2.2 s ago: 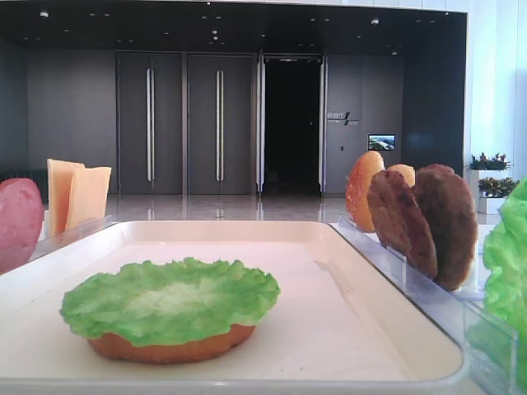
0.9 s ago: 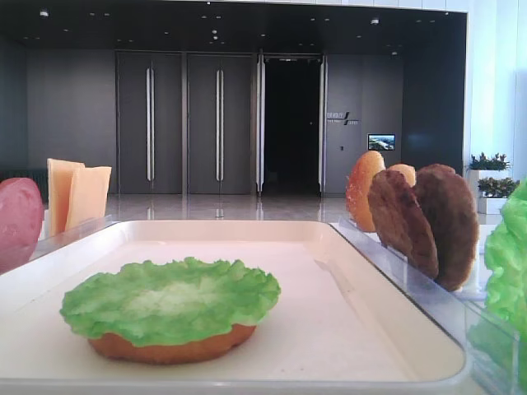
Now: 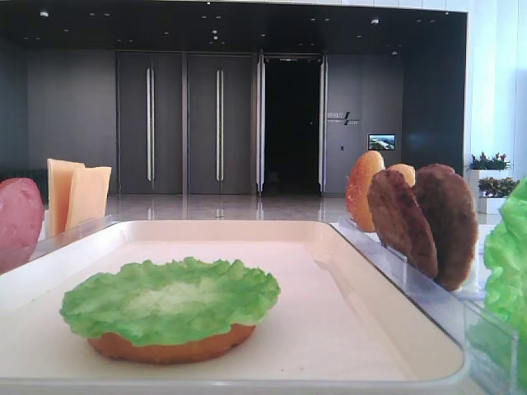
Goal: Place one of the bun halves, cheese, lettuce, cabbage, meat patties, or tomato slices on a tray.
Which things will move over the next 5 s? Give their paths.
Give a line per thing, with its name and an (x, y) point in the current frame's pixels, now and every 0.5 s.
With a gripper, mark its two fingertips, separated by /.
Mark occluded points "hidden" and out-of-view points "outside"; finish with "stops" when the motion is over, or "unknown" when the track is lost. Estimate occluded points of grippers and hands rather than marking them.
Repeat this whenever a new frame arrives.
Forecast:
red tomato slice: (13, 225) (13, 225) (13, 225) (13, 225) (13, 225) (13, 225) (13, 225) (13, 225) (13, 225) (11, 163) (2, 132)
robot's left gripper: outside outside outside outside/(46, 100) outside/(43, 125) outside/(43, 187) outside/(36, 225) outside/(19, 232) outside/(2, 233) outside outside

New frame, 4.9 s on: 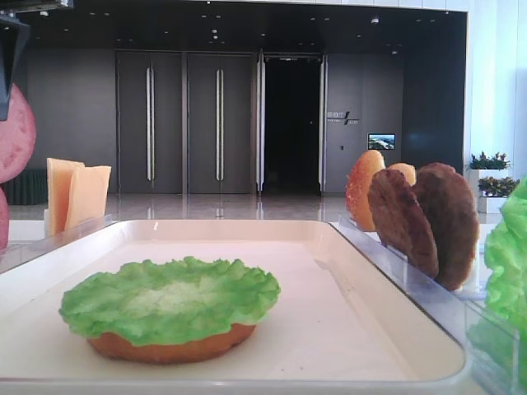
red tomato slice: (2, 132) hidden (0, 120) (94, 121) (185, 146) (183, 170) (185, 199) (189, 229) (183, 250) (172, 266) (166, 278)
robot's left gripper: outside outside outside (131, 107)/(137, 100) (200, 140)/(205, 132) (184, 169)/(190, 162) (190, 207)/(196, 200) (193, 239)/(199, 232) (193, 248)/(198, 241) (166, 274)/(184, 254) (125, 299)/(182, 239)

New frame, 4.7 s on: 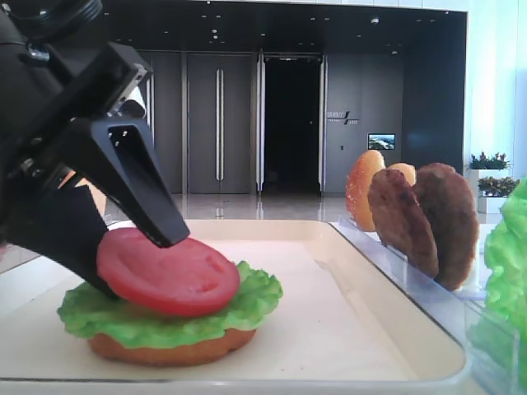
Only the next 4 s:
red tomato slice: (168, 272) (164, 281) (161, 289) stops
robot's left gripper: (142, 297)/(185, 251) (86, 280)/(147, 230) (18, 183)/(75, 151) outside outside stops

